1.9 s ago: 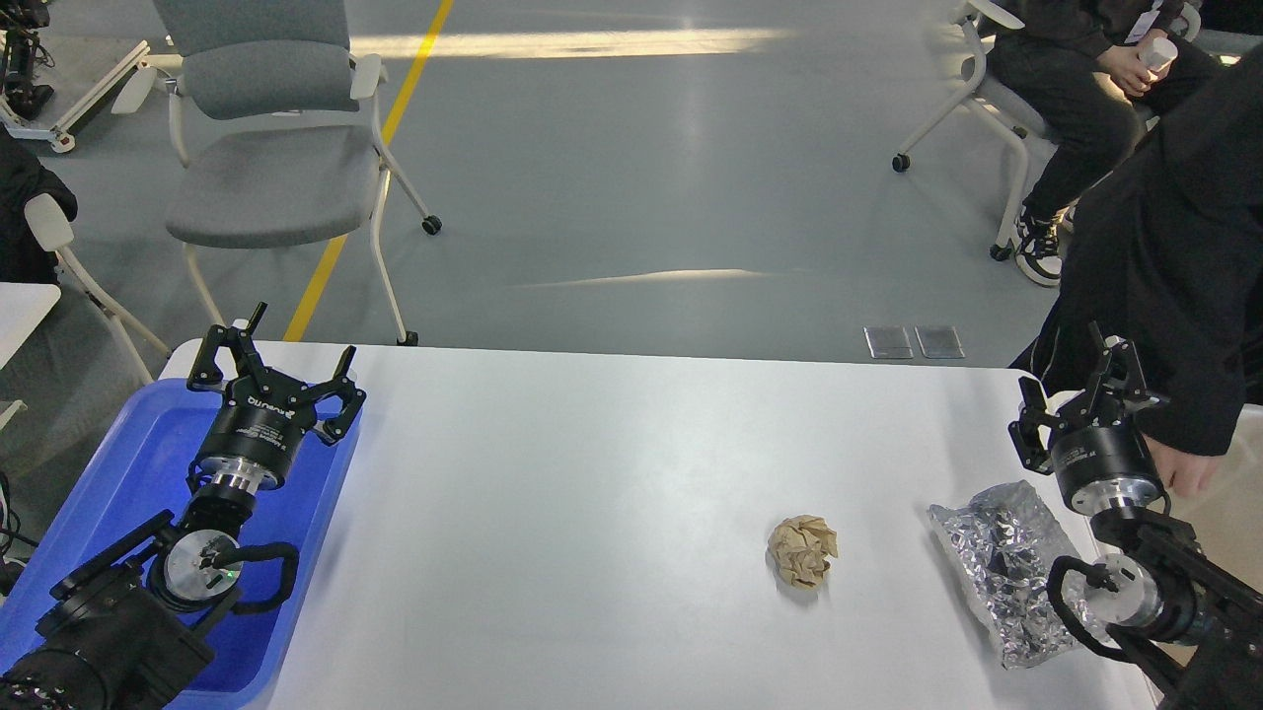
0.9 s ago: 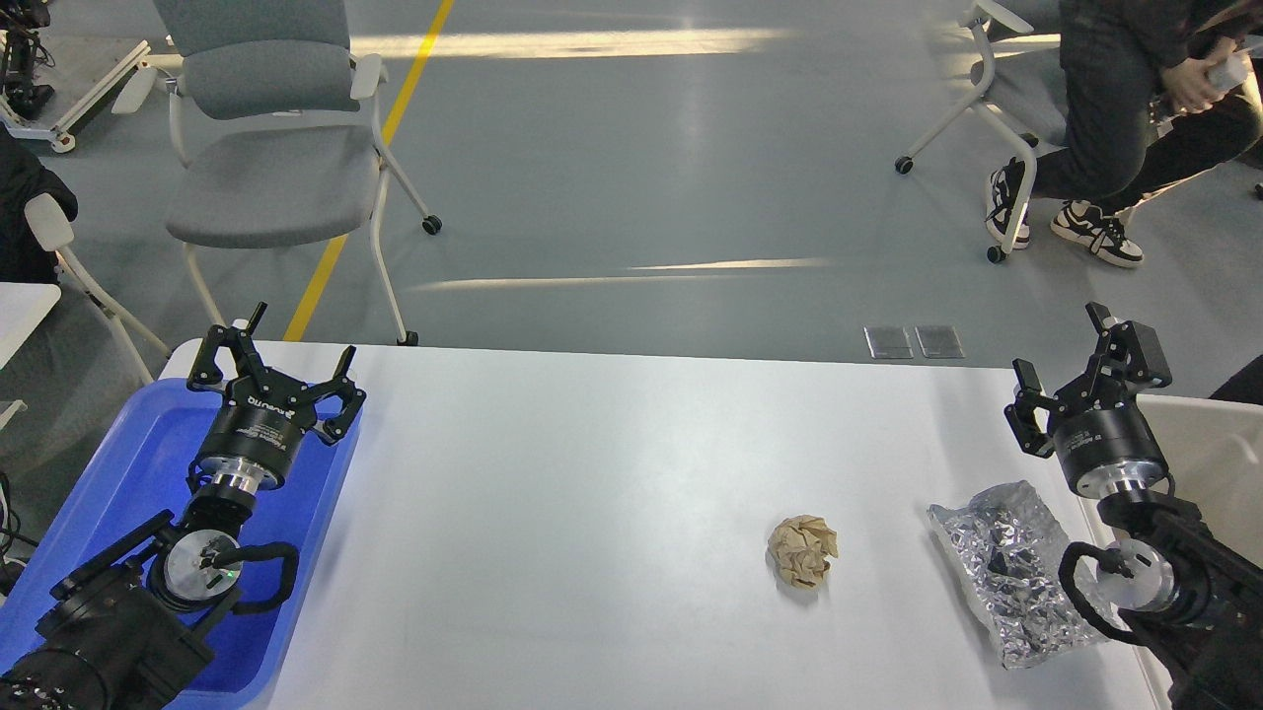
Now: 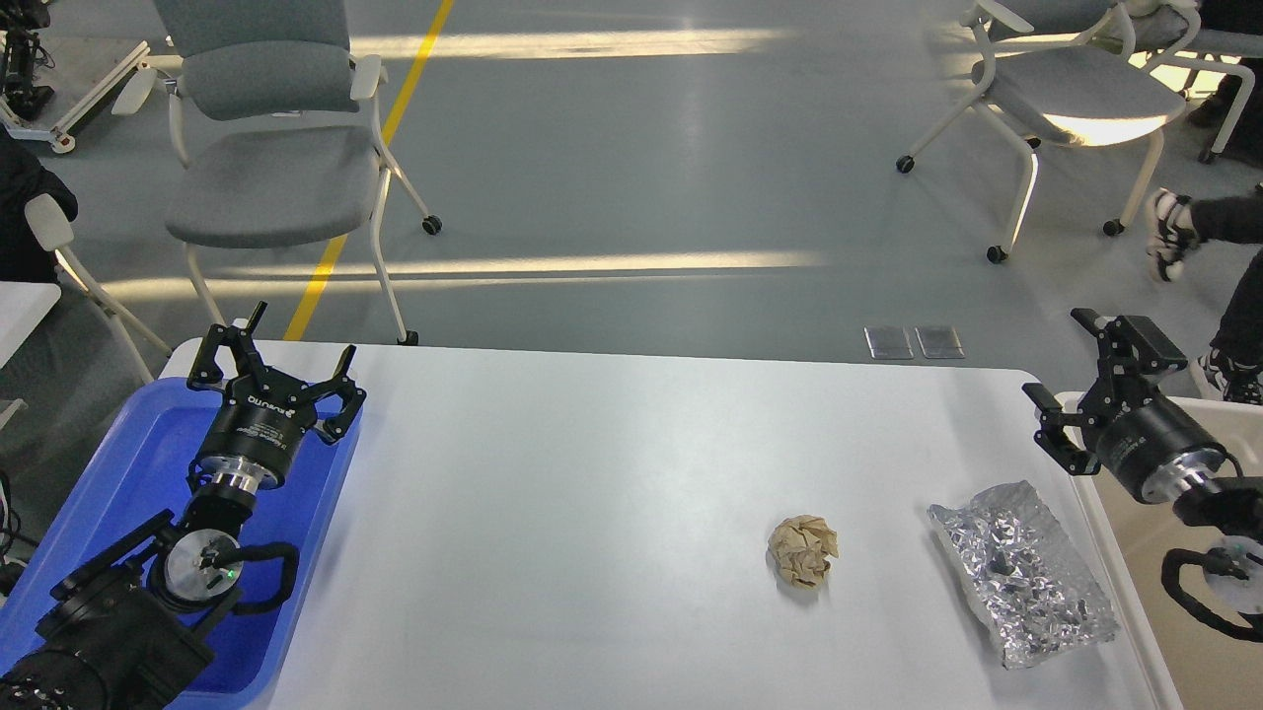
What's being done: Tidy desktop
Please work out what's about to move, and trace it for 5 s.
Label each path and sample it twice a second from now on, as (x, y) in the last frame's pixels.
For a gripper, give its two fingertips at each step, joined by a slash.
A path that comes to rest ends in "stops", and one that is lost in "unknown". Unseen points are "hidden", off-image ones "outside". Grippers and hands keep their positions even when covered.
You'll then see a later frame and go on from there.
crumpled silver foil bag: (1020, 574) (1020, 574) (1020, 574) (1020, 574) (1020, 574) (1020, 574) (1020, 574) (1020, 574) (1021, 574) (1017, 567) (1042, 495)
robot's right gripper: (1093, 305)/(1044, 371) (1079, 305)/(1064, 375) (1049, 383)/(1083, 430) (1061, 450)/(1125, 470) (1061, 497)/(1132, 491) (1019, 523)/(1085, 520) (1009, 530)/(1066, 525) (1030, 535)/(1035, 535) (1043, 544)/(1043, 544) (1035, 538)/(1035, 538) (1063, 457)/(1063, 457)

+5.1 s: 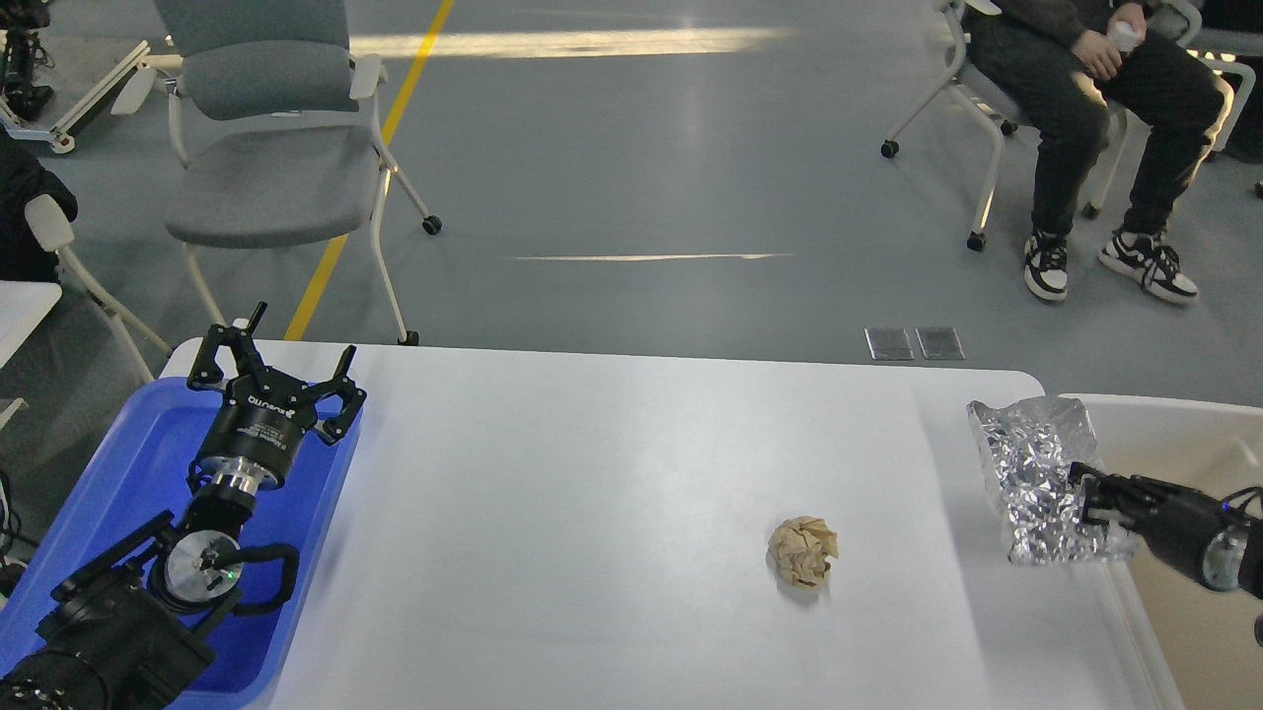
crumpled silver foil bag: (1048, 479) (1101, 415) (1136, 340) (1174, 336) (1240, 339) hidden hidden (1256, 525) (1248, 545) (1239, 560) hidden
robot's right gripper: (1071, 446)/(1071, 446) (1116, 388)/(1116, 388) (1150, 315)/(1150, 315) (1175, 299)/(1175, 299) outside outside outside outside outside outside outside

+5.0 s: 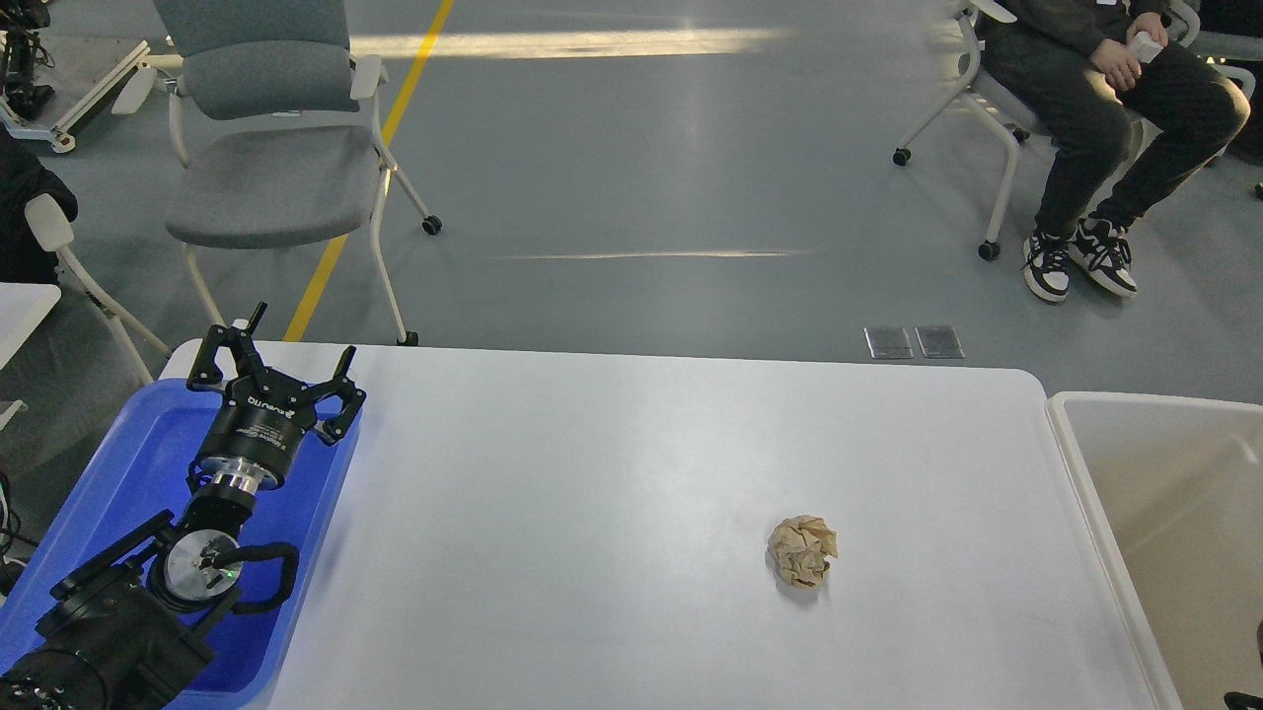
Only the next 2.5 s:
robot's right gripper: outside outside outside (1217, 303)/(1166, 372) (1086, 302)/(1027, 363) (1042, 316)/(981, 373)

